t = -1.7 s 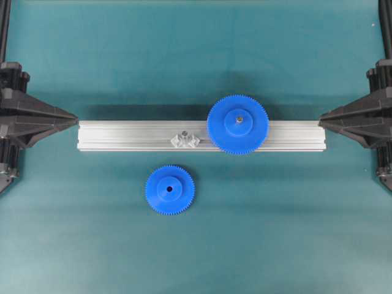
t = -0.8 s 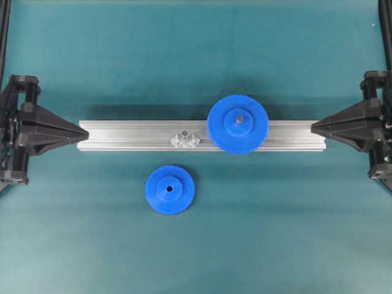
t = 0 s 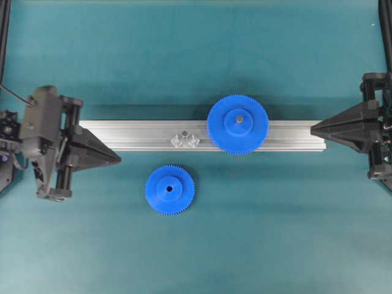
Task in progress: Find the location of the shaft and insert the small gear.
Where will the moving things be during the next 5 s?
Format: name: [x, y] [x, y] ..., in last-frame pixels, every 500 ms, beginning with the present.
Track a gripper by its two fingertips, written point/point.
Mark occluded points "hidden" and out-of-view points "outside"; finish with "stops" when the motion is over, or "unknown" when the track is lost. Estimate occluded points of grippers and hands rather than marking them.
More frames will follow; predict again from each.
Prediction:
left gripper: [121, 159]/[121, 162] [135, 167]/[135, 170] [149, 175]/[149, 178] [159, 179]/[159, 185] [164, 177]/[163, 192] [169, 175]/[168, 198] [171, 176]/[170, 200] [171, 176]/[170, 201] [170, 177]/[169, 201] stops

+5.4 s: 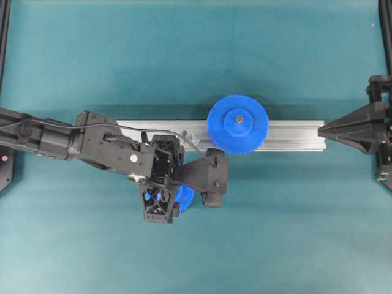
small blue gear: [170, 190] [170, 189] [170, 189] [170, 190] [170, 190] [172, 189] [176, 186] [184, 175] [188, 159] [191, 143] [190, 139]
left gripper: [171, 181]/[169, 200] [171, 180]/[169, 199] [171, 180]/[170, 199] [171, 180]/[170, 199] [170, 181]/[169, 200] [173, 179]/[172, 198] [176, 176]/[175, 196] [185, 164]/[183, 186] [189, 147]/[187, 170] [192, 131]/[190, 153] [190, 127]/[189, 149]

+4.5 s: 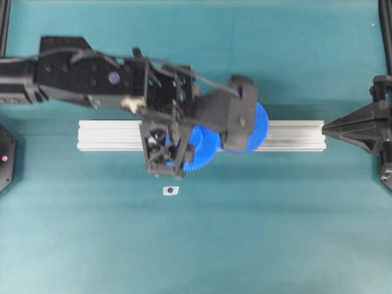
small blue gear: [191, 143] [190, 139] [188, 135] [187, 131] stops
left gripper: [192, 131]/[190, 153] [190, 127]/[189, 149] [189, 124]/[187, 145] [187, 120]/[186, 141] [187, 122]/[186, 143] [186, 125]/[185, 145] [187, 124]/[186, 144] stops

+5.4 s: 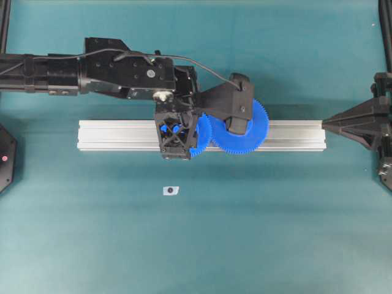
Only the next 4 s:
left gripper: [187, 121]/[186, 141] [187, 119]/[187, 139] [188, 117]/[189, 137] [188, 117]/[189, 138] [186, 122]/[187, 143] [186, 122]/[186, 146] [186, 120]/[186, 146] [186, 123]/[186, 149] [186, 124]/[185, 150]

